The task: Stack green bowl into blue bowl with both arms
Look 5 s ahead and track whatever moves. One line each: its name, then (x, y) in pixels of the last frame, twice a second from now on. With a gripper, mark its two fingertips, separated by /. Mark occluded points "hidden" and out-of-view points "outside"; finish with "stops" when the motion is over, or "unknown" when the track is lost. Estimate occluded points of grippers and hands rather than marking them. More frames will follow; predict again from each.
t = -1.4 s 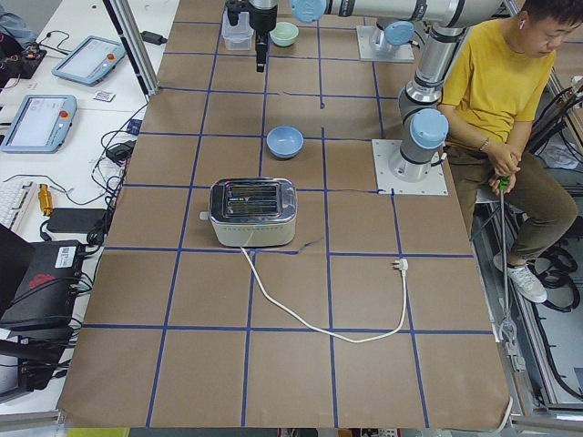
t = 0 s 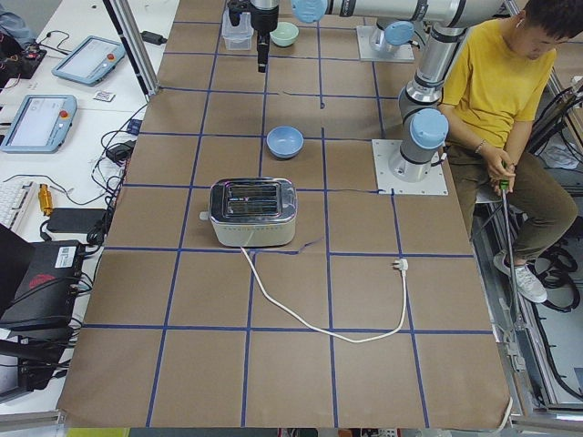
blue bowl: (285, 142) (285, 142) (285, 142) (285, 142) (285, 142) (285, 141) (285, 140) (278, 125) (266, 101) (257, 85) (255, 86)
left gripper: (261, 73)/(262, 67) (264, 88)/(264, 82) (266, 104)/(266, 98) (269, 121)/(269, 115) (276, 155)/(276, 147) (279, 155)/(279, 149) (283, 154)/(282, 149) (279, 138)/(278, 133) (270, 113)/(268, 109) (263, 95)/(261, 91) (261, 92)/(258, 89)
right gripper: outside outside outside outside (288, 6)/(286, 3) (288, 19)/(288, 15) (289, 32)/(291, 27) (289, 38)/(291, 33) stops

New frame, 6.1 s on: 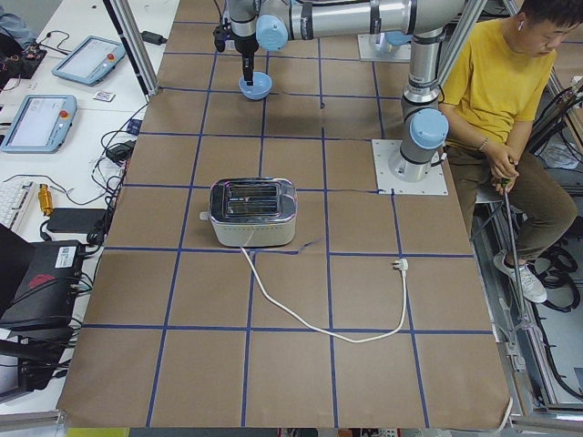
green bowl: hidden hidden (271, 38) (268, 57) (261, 72) (259, 76) (257, 80) stops
left gripper: (250, 86)/(248, 80) (255, 78)/(254, 73) (260, 71)/(260, 66) stops
right gripper: (278, 29)/(281, 26) (269, 35)/(270, 32) (261, 41)/(259, 38) (255, 63)/(251, 60) (252, 82)/(248, 78) (250, 73)/(246, 69) (248, 63)/(244, 59) (248, 52)/(243, 48) (258, 32)/(254, 28) outside outside

